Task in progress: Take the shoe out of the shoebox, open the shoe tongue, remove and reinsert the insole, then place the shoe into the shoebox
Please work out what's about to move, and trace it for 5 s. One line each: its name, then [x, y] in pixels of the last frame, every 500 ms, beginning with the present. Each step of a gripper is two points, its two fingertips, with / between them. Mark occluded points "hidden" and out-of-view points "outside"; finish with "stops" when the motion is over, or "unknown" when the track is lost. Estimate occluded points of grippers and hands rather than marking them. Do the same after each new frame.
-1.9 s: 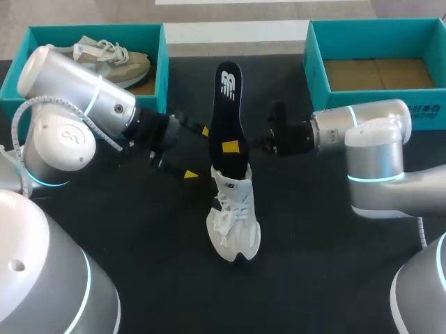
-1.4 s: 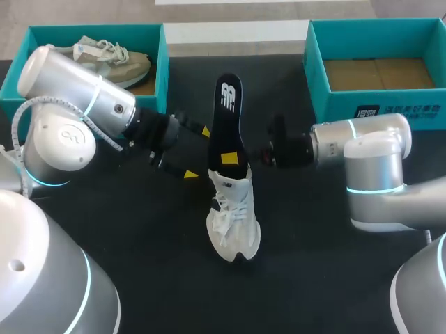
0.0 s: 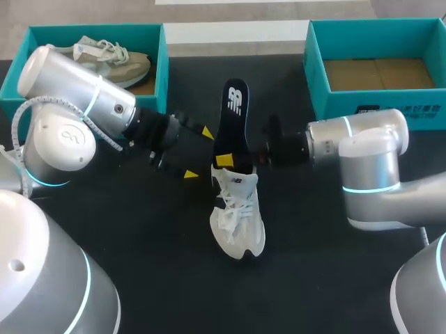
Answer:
black insole: [233, 145] [233, 145] [234, 152] [234, 157] [234, 157] [234, 164] [234, 170] [234, 171] [234, 176] [234, 180] [234, 181]
robot's right gripper: [217, 164]/[218, 161] [217, 158]/[218, 156] [219, 172]/[219, 172] [219, 171]/[221, 169] [222, 160]/[224, 158] [223, 166]/[223, 166] [221, 172]/[222, 171] [227, 161]/[228, 160] [226, 169]/[227, 169] [225, 170]/[227, 169] [230, 159]/[231, 159]

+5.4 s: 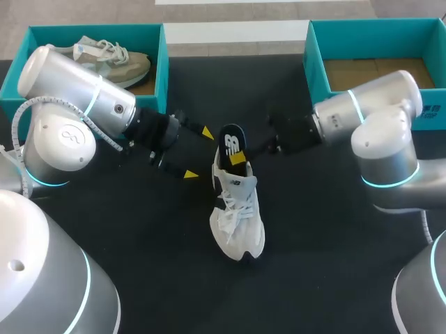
black insole: [234, 182] [234, 188] [234, 191] [234, 195] [235, 196] stops
robot's right gripper: [231, 164]/[231, 164] [229, 176]/[230, 175] [228, 165]/[230, 164] [230, 167]/[230, 167] [229, 170]/[230, 170] [228, 160]/[230, 159] [229, 166]/[229, 166] [222, 153]/[227, 149] [237, 134]/[244, 130] [258, 138]/[258, 137] [259, 139]/[259, 139]

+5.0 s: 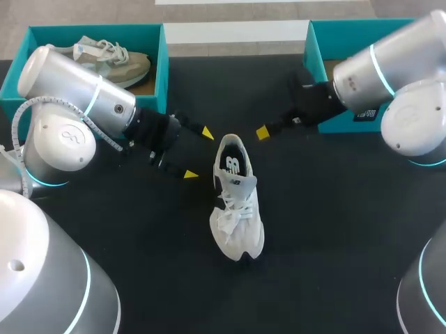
robot's left gripper: [210, 144]/[197, 176] [210, 144]/[197, 176] [211, 128]/[200, 162] [169, 115]/[163, 149] [167, 120]/[164, 152] [167, 120]/[164, 152] [158, 112]/[155, 145] [127, 94]/[122, 129] [105, 85]/[99, 120] [101, 85]/[95, 119] [101, 85]/[95, 119]
robot's right gripper: [259, 139]/[259, 139] [258, 139]/[258, 139] [257, 138]/[257, 138] [260, 140]/[260, 140] [262, 144]/[262, 144] [258, 151]/[258, 151] [256, 148]/[256, 148] [250, 152]/[250, 152] [247, 151]/[247, 151] [232, 160]/[232, 160] [233, 167]/[233, 167]

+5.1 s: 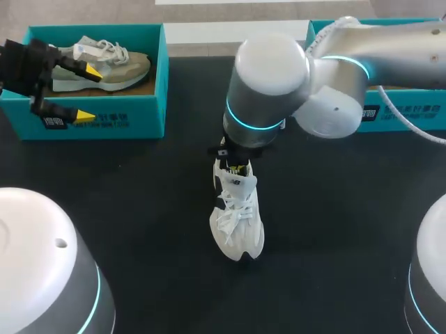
robot's right gripper: [234, 169]/[234, 169] [237, 179]/[237, 179] [235, 179]/[235, 179] [237, 168]/[237, 168] [233, 171]/[233, 171] [236, 160]/[236, 160] [238, 160]/[238, 160] [233, 176]/[233, 176] [237, 182]/[237, 182] [231, 180]/[237, 180] [214, 183]/[247, 182]

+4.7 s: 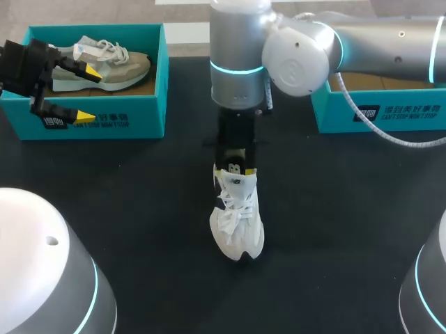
robot's right gripper: [226, 182]/[242, 181] [214, 185]/[251, 184] [216, 183]/[253, 181] [222, 186]/[260, 185] [217, 190]/[250, 189] [230, 191]/[244, 191] [232, 180]/[243, 179] [234, 179]/[247, 177] [233, 180]/[245, 179] [226, 177]/[238, 175] [229, 190]/[241, 188]

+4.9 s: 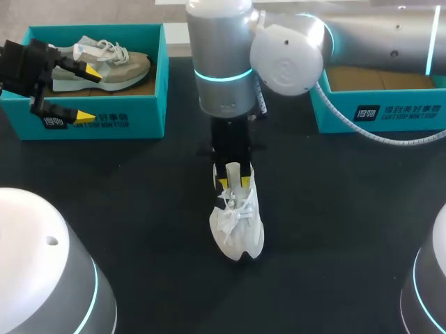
white sneaker: [236, 204] [236, 204] [236, 204] [236, 204] [236, 204] [236, 204] [236, 204] [236, 204] [236, 204] [249, 165] [272, 117]
black insole: hidden hidden [236, 203] [236, 203] [236, 203] [236, 203] [236, 203] [236, 203] [236, 203] [240, 182] hidden
robot's right gripper: [228, 190]/[240, 188] [228, 189]/[241, 188] [236, 177]/[246, 176] [235, 171]/[244, 169] [216, 163]/[248, 147] [232, 151]/[253, 127] [236, 152]/[241, 121] [231, 162]/[233, 132] [236, 154]/[236, 145] [241, 111]/[242, 107] [264, 62]/[265, 58]

